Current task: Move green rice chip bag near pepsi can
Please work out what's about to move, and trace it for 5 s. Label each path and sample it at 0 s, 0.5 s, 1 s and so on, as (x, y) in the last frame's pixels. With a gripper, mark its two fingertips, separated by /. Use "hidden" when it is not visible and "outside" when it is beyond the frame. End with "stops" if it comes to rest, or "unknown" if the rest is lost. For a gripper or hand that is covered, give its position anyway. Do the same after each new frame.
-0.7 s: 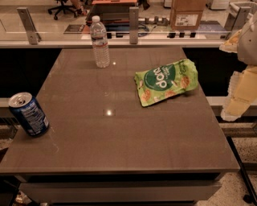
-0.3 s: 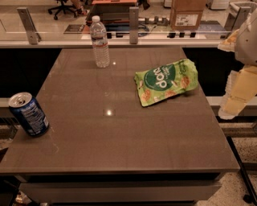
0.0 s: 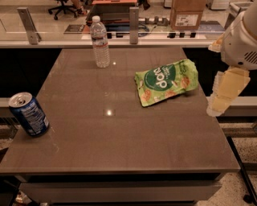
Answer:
green rice chip bag: (166, 82) (166, 82) (166, 82) (166, 82) (167, 82) (166, 82) (164, 85) (163, 87) (162, 87) (161, 85) (160, 78)
robot gripper: (213, 113)/(210, 48) (194, 108)/(195, 50) (180, 103)/(182, 52) (170, 100)/(172, 54) (166, 101)/(168, 60) (164, 102)/(167, 63) (163, 101)/(165, 72) (163, 99)/(164, 80) (162, 98)/(163, 83) (162, 95)/(163, 81) (162, 88)/(163, 75)

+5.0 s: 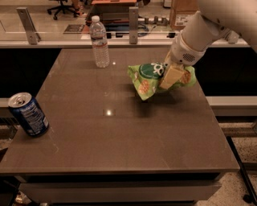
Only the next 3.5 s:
green rice chip bag: (160, 78) (149, 85) (138, 91) (126, 102) (112, 119) (101, 131) (96, 135) (95, 133)
robot gripper: (162, 88)/(163, 75) (153, 95)/(153, 81) (143, 101)/(144, 86) (132, 112)/(132, 96) (117, 129)/(118, 112) (105, 141)/(107, 124) (99, 145)/(101, 127) (99, 143)/(101, 126)

